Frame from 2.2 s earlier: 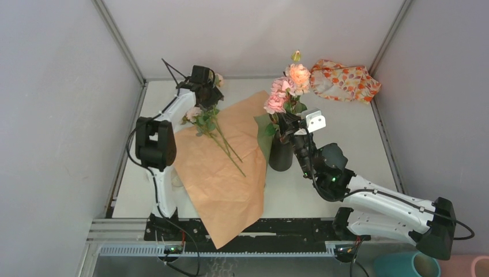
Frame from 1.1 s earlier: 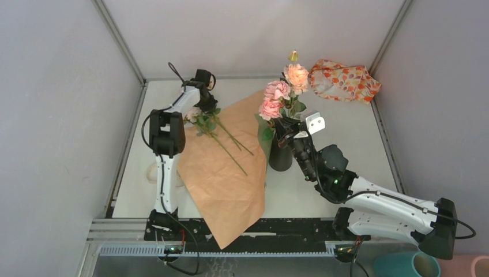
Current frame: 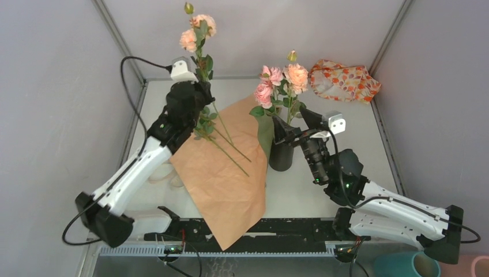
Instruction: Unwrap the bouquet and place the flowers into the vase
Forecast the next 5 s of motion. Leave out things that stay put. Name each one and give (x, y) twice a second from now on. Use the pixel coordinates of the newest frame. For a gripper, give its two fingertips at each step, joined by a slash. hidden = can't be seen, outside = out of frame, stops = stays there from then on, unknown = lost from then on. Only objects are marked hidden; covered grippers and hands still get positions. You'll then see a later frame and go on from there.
peach rose stem with several blooms: (203, 61) (187, 50) (256, 52) (260, 49) (271, 64) (267, 78) (253, 88) stops
robot's left gripper: (207, 83)/(207, 83) (208, 73)/(208, 73) (256, 76)/(256, 76) (262, 68)/(262, 68) (271, 90)/(271, 90) (271, 106)/(282, 110) (228, 109)/(243, 111) (135, 124)/(146, 111) (107, 141)/(116, 126) (116, 139)/(127, 125) (121, 137)/(133, 124)
robot's right gripper: (274, 115)/(299, 108) (282, 113)/(306, 108) (305, 107)/(328, 106) (304, 109)/(328, 108) (301, 110)/(326, 107) (297, 111)/(321, 106) (276, 104)/(302, 95) (197, 115)/(220, 97) (188, 160)/(199, 152) (204, 160)/(214, 154) (216, 153)/(226, 148)

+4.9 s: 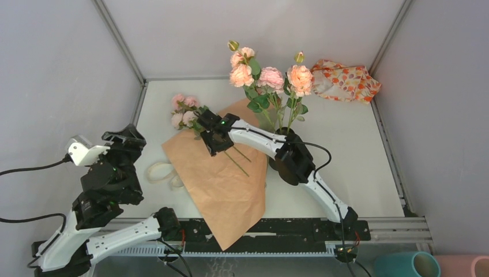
peach rose stem with several blooms: (254, 87) (254, 87) (254, 87) (254, 87) (254, 87) (254, 87) (254, 87) (256, 98) (257, 110) (257, 121) (255, 117)
pale pink rose stem: (206, 135) (206, 135) (206, 136) (180, 108) (235, 52) (266, 55) (296, 61) (294, 69) (289, 78) (286, 92) (289, 109)
robot's left gripper: (121, 137)/(132, 124) (124, 138)/(136, 124) (124, 138)/(136, 124) (121, 139)/(132, 126) (124, 137)/(137, 124) (153, 125)/(171, 113) (162, 118)/(178, 106) (179, 116)/(195, 105) (199, 119)/(213, 109) (206, 123)/(219, 114) (209, 122)/(221, 113)
robot's right gripper: (215, 153)/(225, 148) (222, 152)/(227, 150) (220, 153)/(220, 153) (205, 135)/(205, 135) (246, 99)/(246, 99) (285, 88)/(285, 88) (290, 97)/(290, 97) (286, 110)/(286, 110) (283, 124)/(283, 124) (284, 128)/(285, 128) (287, 123)/(307, 125)

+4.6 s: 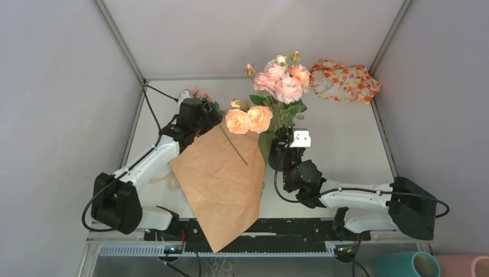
pale pink rose stem: (285, 99) (291, 113) (305, 115) (313, 118) (316, 120) stops
pink rose stem with two blooms: (212, 117) (212, 117) (212, 117) (212, 117) (212, 114) (212, 107) (209, 98) (180, 74) (140, 61) (135, 60) (175, 55)
robot's left gripper: (208, 125)/(220, 116) (209, 116)/(221, 107) (201, 114)/(210, 104) (204, 113)/(214, 103) (206, 116)/(213, 108) (210, 114)/(210, 114) (205, 89)/(205, 89) (186, 67)/(186, 67) (142, 64)/(142, 64) (167, 59)/(167, 59) (197, 60)/(197, 60)
robot's right gripper: (283, 128)/(290, 128) (293, 121)/(314, 123) (303, 119)/(325, 121) (298, 122)/(320, 122) (297, 121)/(319, 120) (296, 117)/(319, 116) (297, 111)/(320, 108) (299, 107)/(322, 105) (312, 93)/(336, 96) (299, 58)/(327, 61) (294, 48)/(323, 53)

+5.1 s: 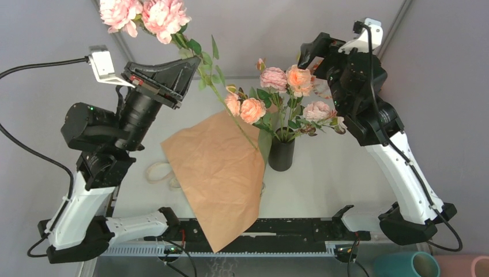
pink rose stem with two blooms: (187, 54) (237, 49) (273, 55) (283, 63) (284, 72) (281, 84) (281, 95) (280, 106) (278, 108) (276, 108) (274, 107)
robot's left gripper: (201, 56)/(201, 56) (263, 50)/(263, 50) (279, 49)/(279, 49) (288, 58)/(288, 58) (289, 75)/(289, 75) (288, 91)/(288, 91) (288, 103)/(288, 103) (285, 110)/(289, 112) (274, 109)/(283, 112) (233, 99)/(245, 103) (175, 100)/(188, 99)
robot's right gripper: (305, 45)/(333, 52) (331, 49)/(358, 58) (330, 56)/(357, 64) (330, 59)/(356, 67) (322, 65)/(347, 71) (323, 68)/(348, 75) (324, 67)/(349, 74) (323, 69)/(347, 75) (327, 71)/(351, 78) (349, 69)/(371, 80) (340, 66)/(363, 76)

